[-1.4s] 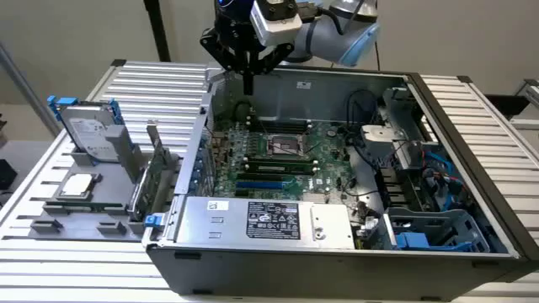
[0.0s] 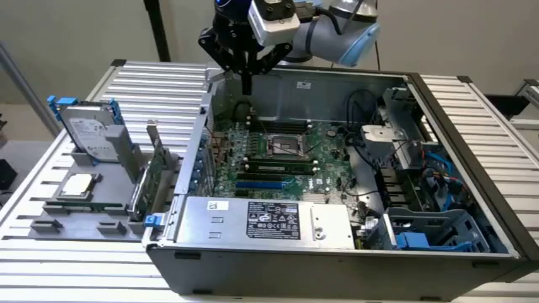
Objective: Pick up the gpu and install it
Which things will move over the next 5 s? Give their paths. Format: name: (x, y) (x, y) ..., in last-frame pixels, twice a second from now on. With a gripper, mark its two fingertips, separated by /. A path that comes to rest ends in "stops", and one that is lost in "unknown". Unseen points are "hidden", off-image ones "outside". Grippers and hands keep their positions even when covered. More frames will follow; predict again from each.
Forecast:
gripper: (248, 93)/(248, 93) (234, 97)/(234, 97) (220, 101)/(220, 101) (204, 105)/(204, 105) (190, 110)/(190, 110) (176, 114)/(176, 114) (161, 117)/(161, 117) (146, 120)/(146, 120) (131, 125)/(131, 125) (123, 127)/(123, 127) (123, 127)/(123, 127)

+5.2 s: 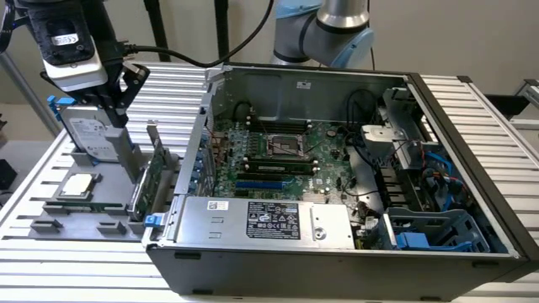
gripper: (123, 127)/(123, 127) (123, 127)/(123, 127) (149, 122)/(91, 119) (149, 122)/(91, 119) (151, 127)/(94, 124) (152, 132)/(96, 129) (154, 136)/(99, 133) (155, 140)/(101, 138) (157, 145)/(103, 142) (158, 149)/(105, 146) (160, 153)/(108, 150)

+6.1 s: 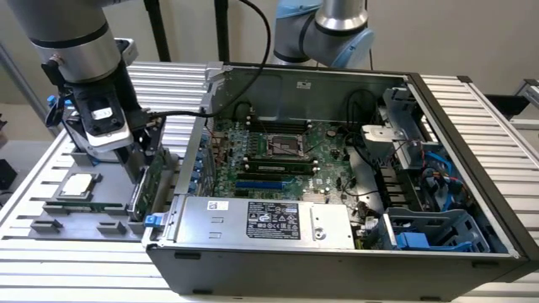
gripper: (163, 161)/(112, 158) (164, 164)/(114, 162) (165, 168)/(116, 165) (166, 171)/(118, 168) (168, 174)/(120, 171) (169, 176)/(122, 173) stops

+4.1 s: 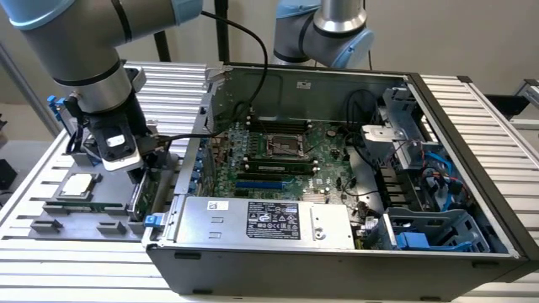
gripper: (170, 177)/(123, 174) (170, 177)/(124, 175) (169, 177)/(123, 175) (169, 176)/(123, 174) (149, 179)/(149, 179) (149, 179)/(149, 179) (149, 179)/(149, 179) (148, 179)/(148, 179) (148, 179)/(148, 179) (148, 177)/(148, 177) (144, 169)/(144, 169)

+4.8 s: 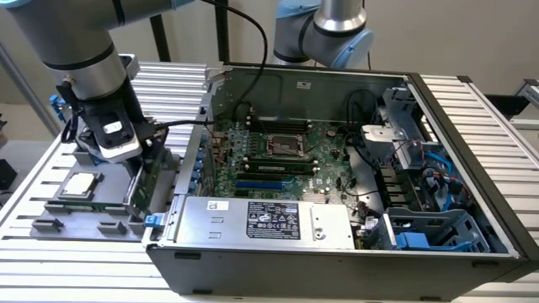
green graphics card: (144, 176) (140, 169) (139, 161) (141, 152) (143, 143) (145, 134) (151, 126) (164, 118) (176, 110) (191, 111) (207, 115)
gripper: (146, 172)/(146, 172) (142, 164)/(142, 164) (138, 156)/(138, 156) (134, 146)/(134, 146) (133, 136)/(133, 136) (140, 125)/(140, 125) (151, 113)/(151, 113) (163, 100)/(163, 100) (177, 92)/(177, 92) (193, 91)/(193, 91) (210, 93)/(210, 93)

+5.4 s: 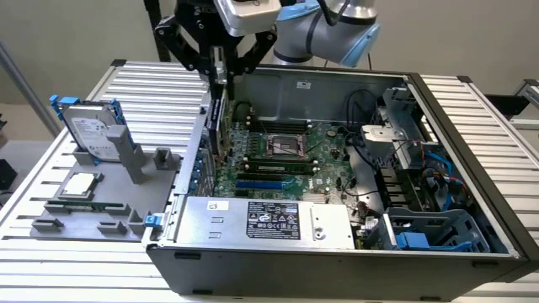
green graphics card: (220, 118) (237, 119) (254, 121) (270, 122) (286, 125) (286, 125) (286, 125) (286, 125) (288, 125) stops
gripper: (224, 96)/(224, 96) (241, 100)/(241, 100) (257, 102)/(257, 102) (273, 105)/(273, 105) (285, 109)/(285, 109) stops

